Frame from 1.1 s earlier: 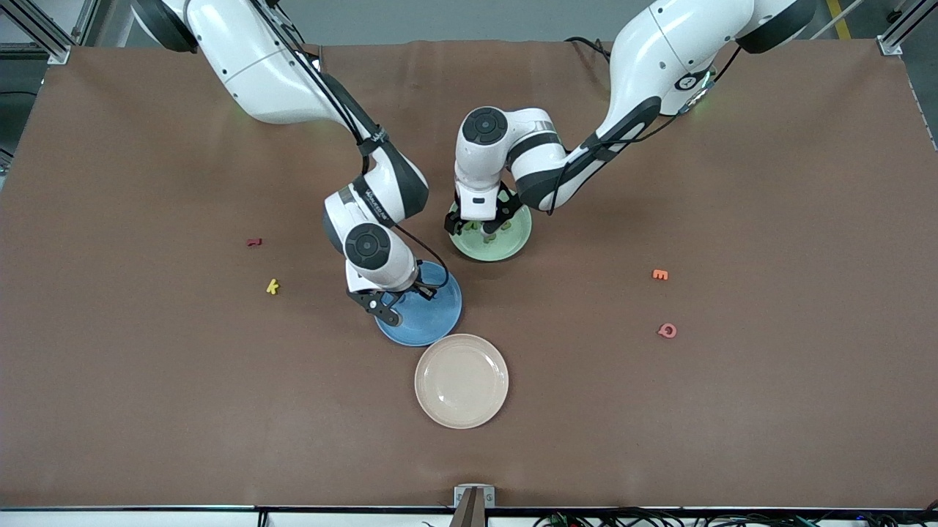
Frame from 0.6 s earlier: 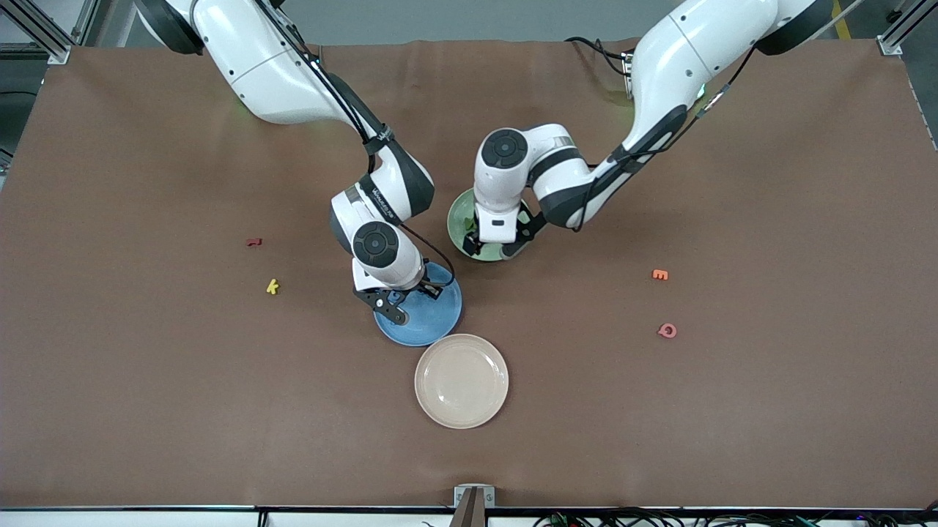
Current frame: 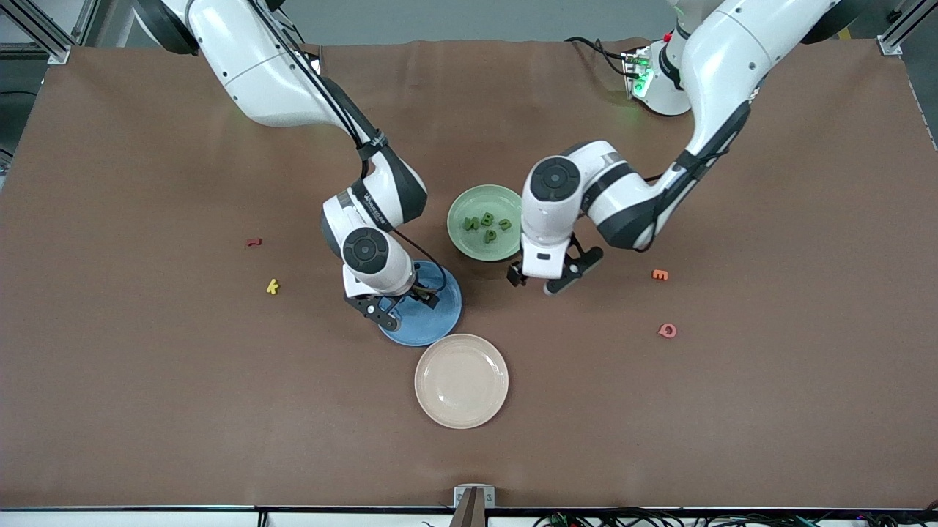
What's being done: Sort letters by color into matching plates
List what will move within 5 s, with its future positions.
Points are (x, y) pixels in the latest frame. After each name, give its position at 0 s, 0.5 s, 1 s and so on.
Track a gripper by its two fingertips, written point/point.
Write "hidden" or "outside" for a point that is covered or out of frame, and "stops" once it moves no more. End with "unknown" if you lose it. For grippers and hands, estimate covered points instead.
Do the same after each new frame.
robot's left gripper: (523, 282)/(554, 258) (569, 312)/(604, 290) (631, 334)/(673, 316) (683, 344)/(732, 332) (759, 342)/(818, 332) (783, 309)/(848, 305) (829, 233)/(895, 227) (818, 182)/(881, 177) (799, 170)/(863, 166) (778, 168)/(841, 166) (788, 171)/(852, 168)
robot's right gripper: (397, 279)/(428, 299) (342, 296)/(378, 312) (242, 295)/(287, 301) (132, 280)/(183, 281) (90, 247)/(146, 248) (65, 241)/(124, 243) (59, 240)/(118, 243) (64, 217)/(122, 219) (63, 187)/(123, 188) (39, 170)/(100, 173) (35, 159)/(97, 162)

